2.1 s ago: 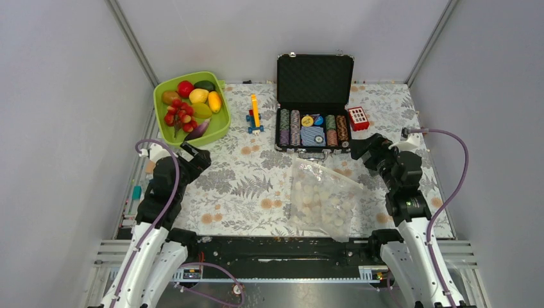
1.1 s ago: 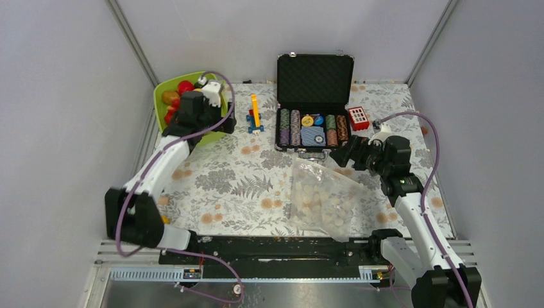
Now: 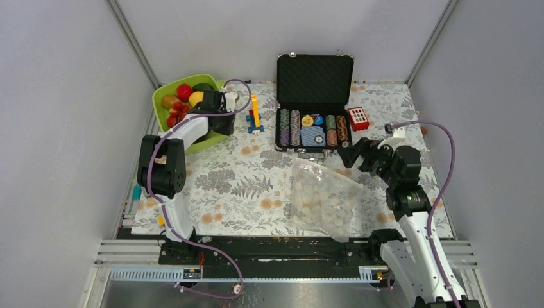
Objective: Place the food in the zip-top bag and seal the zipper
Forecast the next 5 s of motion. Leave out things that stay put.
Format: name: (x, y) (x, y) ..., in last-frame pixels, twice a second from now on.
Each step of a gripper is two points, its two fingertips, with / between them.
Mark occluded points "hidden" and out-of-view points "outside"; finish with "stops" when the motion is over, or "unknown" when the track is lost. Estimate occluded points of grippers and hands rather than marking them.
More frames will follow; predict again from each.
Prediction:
green plastic tray: (190, 113) (194, 131) (206, 150) (214, 164) (224, 167) stops
clear zip-top bag: (326, 199) (326, 199) (326, 199) (326, 199) (326, 199) (326, 199) (326, 199) (325, 200) (322, 203) (305, 209) (305, 211)
bunch of red fruit: (180, 117) (183, 135) (196, 156) (210, 177) (223, 183) stops
purple eggplant: (199, 135) (207, 154) (221, 174) (234, 188) (248, 188) stops
red apple: (184, 92) (178, 113) (186, 133) (189, 149) (196, 155) (197, 156) (197, 156) (197, 156) (197, 156) (197, 156) hidden
dark green avocado: (203, 89) (198, 105) (205, 122) (207, 136) (212, 140) (213, 140) (213, 140) (213, 140) (213, 140) (213, 140) hidden
yellow lemon: (197, 100) (195, 116) (205, 134) (209, 148) (216, 152) (218, 152) (218, 152) (218, 152) (218, 152) (218, 152) hidden
orange mango: hidden hidden (224, 132) (229, 144) (236, 147) hidden hidden (241, 151) stops
brown kiwi: (169, 101) (166, 125) (176, 146) (178, 162) hidden (192, 173) (192, 173) (192, 173) (192, 173) (192, 173) hidden
robot's left gripper: (229, 131)/(233, 132) (237, 140)/(240, 141) (254, 161)/(257, 161) (264, 162)/(267, 162) (272, 164)/(289, 157) (256, 157)/(278, 151) (245, 173)/(267, 170) (248, 173)/(270, 171) (248, 173)/(270, 172) (248, 172)/(270, 171) (247, 158)/(269, 160)
robot's right gripper: (339, 149)/(358, 150) (344, 149)/(364, 150) (345, 149)/(365, 151) (337, 152)/(356, 151) (328, 156)/(345, 156) (314, 166)/(333, 164) (310, 178)/(328, 173) (309, 171)/(327, 163) (310, 177)/(318, 173) (306, 174)/(306, 174) (302, 188)/(302, 188)

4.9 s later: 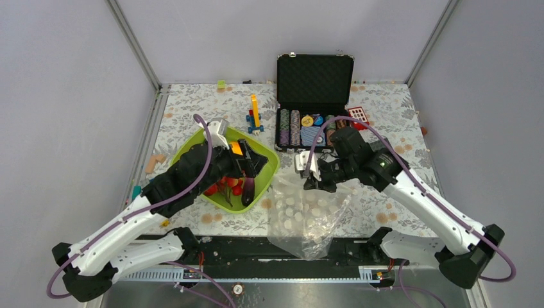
clear zip-top bag: (307, 214) (294, 195) (297, 195) (297, 193) (296, 166) (289, 133) (286, 134) (285, 135) (297, 144) (327, 172) (323, 179)
robot's left gripper: (245, 157)/(268, 158) (273, 172)/(292, 181) (280, 171)/(298, 182) (291, 175)/(294, 178) (289, 158)/(289, 159) (277, 133)/(277, 133) (280, 135)/(280, 135) (278, 135)/(278, 135) (272, 137)/(273, 137) (290, 176)/(311, 181) (272, 168)/(292, 176)
robot's right gripper: (304, 187)/(304, 187) (301, 190)/(301, 190) (299, 194)/(299, 194) (301, 196)/(301, 196) (299, 198)/(306, 168) (304, 156)/(326, 148) (293, 133)/(320, 132) (295, 139)/(303, 138) (335, 139)/(335, 139) (345, 162)/(345, 162) (331, 166)/(331, 166)

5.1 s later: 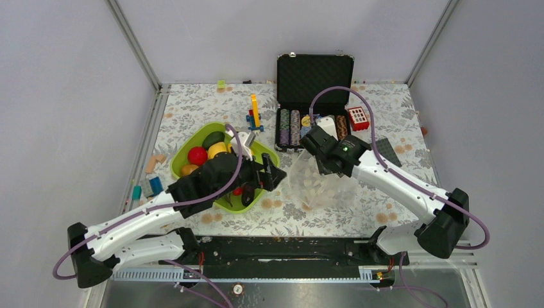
bunch of red fruit: (225, 183) (225, 183) (225, 183) (226, 184) (229, 179) (226, 169) (244, 157) (266, 160) (286, 169) (287, 175) (290, 183)
robot's left gripper: (263, 166)/(285, 173) (210, 172)/(233, 161) (201, 181)/(220, 165) (210, 179)/(221, 169) (213, 175)/(220, 169) (213, 165)/(220, 159) (231, 147)/(239, 145) (258, 143)/(263, 144) (285, 156)/(290, 158) (278, 162)/(286, 163) (292, 173)/(299, 177)
robot's right gripper: (330, 165)/(330, 165) (322, 161)/(322, 161) (322, 162)/(322, 162) (322, 162)/(322, 162) (323, 162)/(323, 162) (324, 162)/(324, 162) (322, 163)/(322, 163) (318, 164)/(318, 164) (314, 166)/(314, 166) (308, 167)/(308, 167) (306, 167)/(306, 167)

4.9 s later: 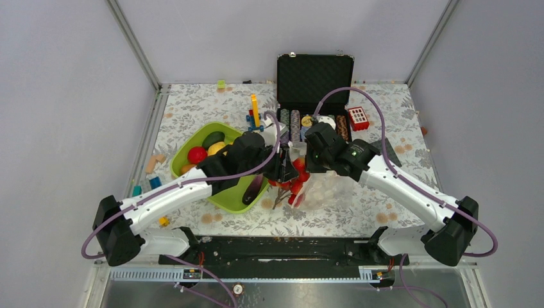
bunch of red fruit: (290, 181) (290, 186) (289, 185) (291, 187) (300, 192) (296, 196) (298, 196) (303, 196) (306, 195) stops
robot's left gripper: (291, 170)/(298, 174) (292, 177)/(299, 182) (292, 176)/(299, 180) (291, 177)/(300, 181) (286, 175)/(307, 185) (266, 182)/(286, 191) (272, 204)/(287, 204) (281, 202)/(292, 201) (284, 196)/(293, 196) (286, 194)/(297, 193) (288, 195)/(297, 195)
robot's right gripper: (305, 165)/(305, 165) (305, 170)/(305, 170) (303, 171)/(303, 171) (302, 172)/(302, 172) (299, 170)/(299, 170) (298, 173)/(298, 173) (299, 174)/(299, 174) stops

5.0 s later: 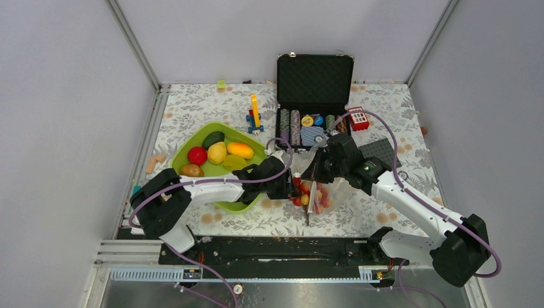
clear zip-top bag: (323, 182) (313, 185) (318, 185) (315, 182) (312, 176) (309, 171) (310, 174) (310, 182) (308, 191) stops
bunch of red fruit: (310, 196) (293, 183) (290, 182) (298, 187) (291, 189) (290, 191) (290, 187) (287, 186) (294, 197) stops
robot's left gripper: (289, 195)/(297, 195) (285, 175)/(292, 177) (278, 174)/(285, 178) (293, 174)/(298, 179) (278, 177)/(286, 179) (282, 180)/(290, 181) (280, 168)/(288, 167) (287, 168)/(295, 166) (280, 167)/(301, 167) (257, 186)/(276, 189) (269, 201)/(279, 202)
robot's right gripper: (302, 176)/(302, 176) (305, 175)/(305, 175) (303, 175)/(303, 175) (299, 171)/(299, 171) (297, 172)/(297, 172) (291, 175)/(291, 175) (296, 184)/(296, 184) stops

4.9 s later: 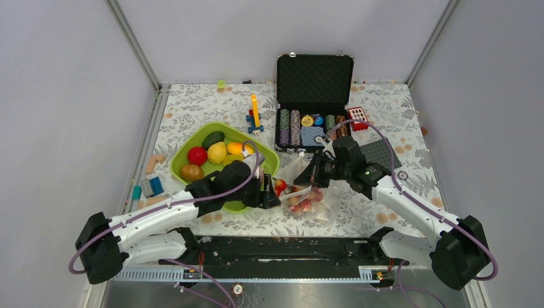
clear zip-top bag: (307, 191) (306, 191) (306, 191) (307, 194) (308, 196) (307, 196) (315, 189) (316, 185) (315, 182) (321, 176) (323, 175)
bunch of red fruit: (298, 197) (302, 199) (305, 201) (305, 204) (305, 206) (307, 205) (314, 195) (316, 193) (317, 193) (321, 189) (321, 188)
robot's left gripper: (266, 200)/(280, 202) (274, 199)/(277, 199) (286, 192)/(287, 193) (262, 174)/(282, 180) (266, 180)/(286, 185) (277, 178)/(284, 179) (284, 172)/(284, 172) (288, 168)/(291, 169) (271, 162)/(295, 168) (221, 163)/(242, 151) (223, 173)/(238, 157)
robot's right gripper: (294, 182)/(294, 182) (294, 183)/(294, 183) (295, 185)/(295, 185) (299, 189)/(299, 189) (298, 191)/(298, 191) (300, 193)/(300, 193) (335, 179)/(335, 179) (346, 173)/(346, 173) (341, 170)/(341, 170) stops

